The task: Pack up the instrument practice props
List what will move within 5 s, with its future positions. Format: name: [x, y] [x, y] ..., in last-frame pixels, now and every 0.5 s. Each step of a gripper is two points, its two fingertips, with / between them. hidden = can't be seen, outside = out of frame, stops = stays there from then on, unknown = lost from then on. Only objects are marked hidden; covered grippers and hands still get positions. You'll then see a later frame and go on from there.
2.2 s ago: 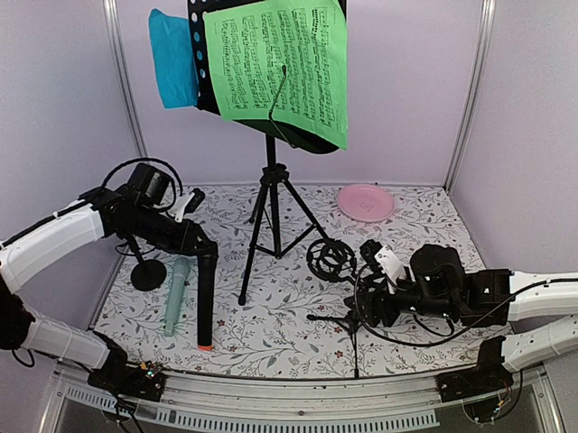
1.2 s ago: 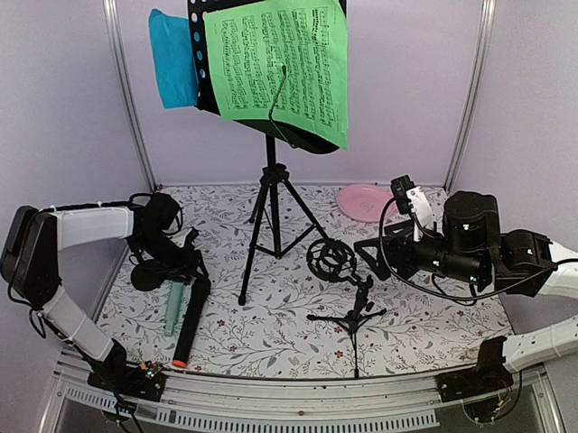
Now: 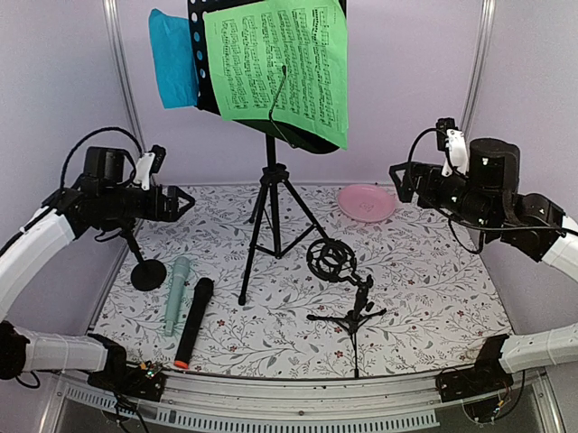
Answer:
robot's left gripper: [167, 200]/[194, 203] [138, 182]/[168, 189] [155, 220]/[185, 231] [159, 225]/[190, 237] [157, 218]/[186, 228] [153, 215]/[181, 225] [146, 218]/[174, 226] [142, 218]/[172, 224] [168, 184]/[196, 188] [224, 163]/[241, 176] [260, 152]/[273, 168]
robot's right gripper: [391, 170]/[428, 173] [395, 191]/[429, 199] [417, 229]/[452, 228] [437, 251]/[471, 251] [447, 234]/[479, 237] [442, 227]/[472, 227] [446, 219]/[477, 223] [447, 219]/[477, 223] [452, 177]/[483, 184] [419, 151]/[444, 150] [398, 164]/[421, 161]

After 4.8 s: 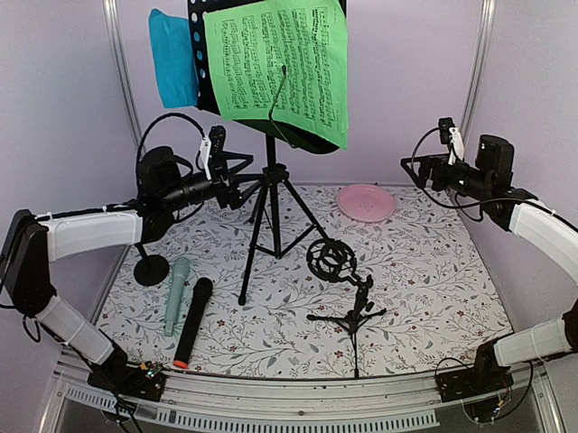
black perforated music stand: [272, 128] [273, 127] [275, 125] [284, 118] [290, 117] [284, 127] stops
blue sheet music: [175, 60] [178, 59] [185, 55] [182, 61] [183, 70] [162, 75] [162, 75] [160, 75] [158, 76] [181, 114] [180, 231]
green sheet music: [280, 67] [281, 66] [288, 64] [298, 60] [329, 58] [323, 68] stops
robot's left gripper: [252, 159]/[265, 178] [269, 144]/[279, 152] [275, 138]/[280, 141] [291, 134]/[297, 136] [286, 142]/[293, 143] [279, 151]/[290, 153] [266, 161]/[311, 174] [231, 159]/[274, 175] [128, 105]/[160, 97] [97, 79]/[130, 55] [132, 89]/[158, 72]
robot's right gripper: [402, 162]/[425, 159] [394, 164]/[416, 161] [393, 168]/[415, 164] [393, 167]/[416, 164] [392, 165]/[415, 162] [387, 169]/[409, 166] [393, 158]/[417, 156] [400, 148]/[422, 147] [395, 153]/[414, 150] [380, 159]/[399, 156] [375, 160]/[396, 159]

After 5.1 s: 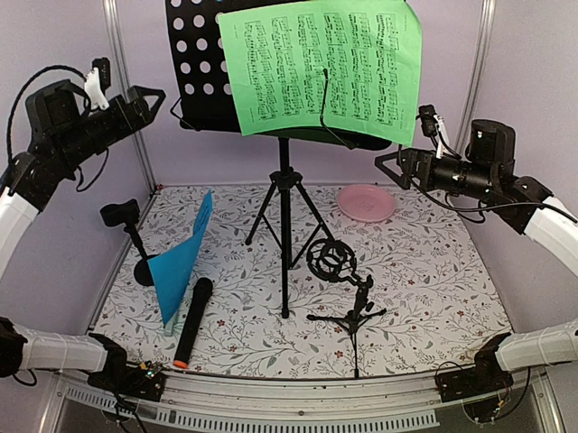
blue sheet music: [179, 262] [209, 288] [211, 293] stops
green sheet music: [322, 68] [322, 68] [322, 68] [322, 68] [283, 58] [236, 96] [190, 175] [219, 213] [243, 239] [243, 266] [234, 285]
robot's left gripper: [138, 110]/[164, 95] [148, 183]/[170, 181] [198, 107]/[199, 115] [241, 78]/[244, 83] [237, 57]/[237, 57] [141, 61]/[141, 61] [127, 142]/[127, 142] [172, 184]/[172, 184] [192, 214]/[192, 214] [199, 251]/[199, 251] [190, 274]/[190, 274]
robot's right gripper: [376, 162]/[397, 162] [388, 164]/[410, 160] [408, 171]/[426, 152] [417, 172]/[433, 156] [405, 178]/[423, 161] [389, 176]/[410, 161] [377, 179]/[398, 163] [377, 181]/[398, 166] [383, 204]/[406, 190] [385, 217]/[409, 204] [392, 233]/[416, 217]

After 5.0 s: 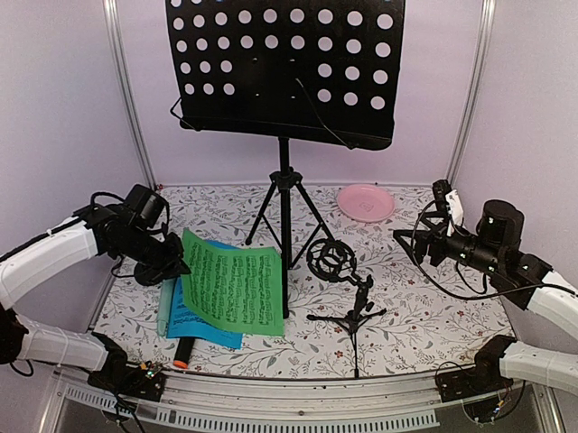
black perforated music stand: [284, 127] [284, 127] [284, 127] [284, 127] [284, 127] [286, 124] [289, 117] [297, 109] [297, 119] [303, 122] [318, 134]
blue sheet music: [211, 294] [211, 294] [211, 294] [211, 294] [211, 294] [211, 294] [211, 294] [210, 294] [210, 294] [209, 299] [206, 315]
green sheet music: [233, 287] [227, 291] [224, 293] [224, 293] [224, 293] [224, 293] [223, 292] [222, 291] [226, 292] [226, 297] [225, 311]
robot's left gripper: [189, 273]/[189, 273] [170, 259]/[197, 240] [171, 202]/[208, 189] [235, 182]/[274, 196] [274, 156]/[309, 165] [279, 142]/[299, 145] [280, 172]/[292, 173] [251, 131]/[293, 135] [293, 150]/[297, 150] [296, 150]/[300, 150] [304, 166]/[309, 168]
robot's right gripper: [394, 234]/[419, 217] [398, 233]/[423, 215] [397, 219]/[422, 201] [394, 197]/[409, 172] [409, 181]/[420, 162] [410, 185]/[423, 168] [408, 187]/[422, 171] [398, 189]/[414, 171] [399, 178]/[420, 162] [393, 176]/[415, 163] [383, 175]/[406, 163]

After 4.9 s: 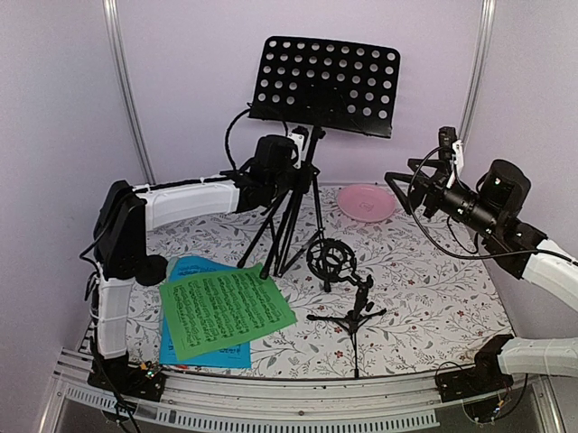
black perforated music stand: [315, 132] [335, 167] [346, 181] [363, 155] [385, 123] [380, 126] [373, 133] [383, 133] [385, 133] [389, 132] [375, 149]
green sheet music: [225, 310] [230, 328] [232, 336] stops
robot's left gripper: [302, 165]/[307, 167] [321, 182]/[326, 185] [327, 189]/[331, 192] [344, 146]/[349, 148] [353, 130]/[357, 131] [363, 121]/[367, 122] [373, 119]/[377, 120] [382, 125]/[386, 126] [383, 126]/[387, 127] [385, 125]/[389, 126] [368, 132]/[377, 136]
robot's right gripper: [387, 175]/[409, 163] [361, 163]/[385, 159] [376, 163]/[397, 166] [374, 161]/[389, 167] [396, 157]/[401, 159] [419, 160]/[413, 166] [418, 128]/[409, 133] [431, 118]/[428, 126] [428, 116]/[422, 126] [412, 111]/[409, 114] [398, 118]/[396, 121]

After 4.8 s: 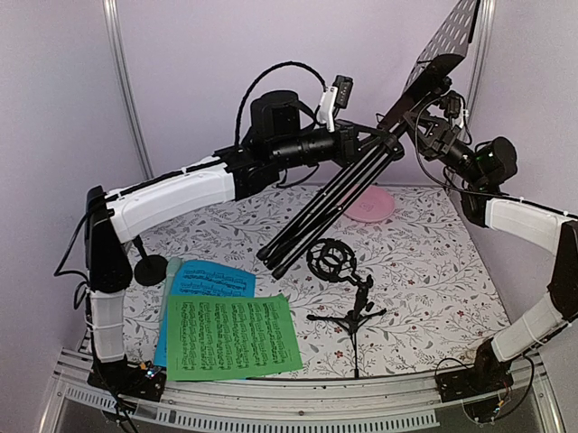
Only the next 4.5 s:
black perforated music stand: [384, 137] [362, 159] [365, 172] [401, 206] [422, 233] [422, 255] [420, 261] stops
green sheet music: [232, 336] [232, 336] [231, 334] [231, 323] [236, 311] stops
small tripod with shock mount: [345, 293] [357, 291] [368, 291] stops
robot's left gripper: [379, 131]/[383, 133] [320, 55]/[351, 68] [305, 92]/[340, 112] [289, 102]/[324, 121] [292, 108]/[327, 126] [298, 114]/[332, 134] [297, 115]/[332, 137] [311, 137]/[340, 165] [305, 139]/[336, 165] [292, 154]/[326, 178]
robot's right gripper: [405, 115]/[403, 117] [381, 139]/[381, 143] [358, 158]/[363, 163] [401, 204]/[407, 210] [421, 224]/[424, 231] [419, 239]/[421, 245] [411, 233]/[415, 251] [408, 185]/[418, 215] [400, 131]/[419, 153] [424, 173]/[449, 179]

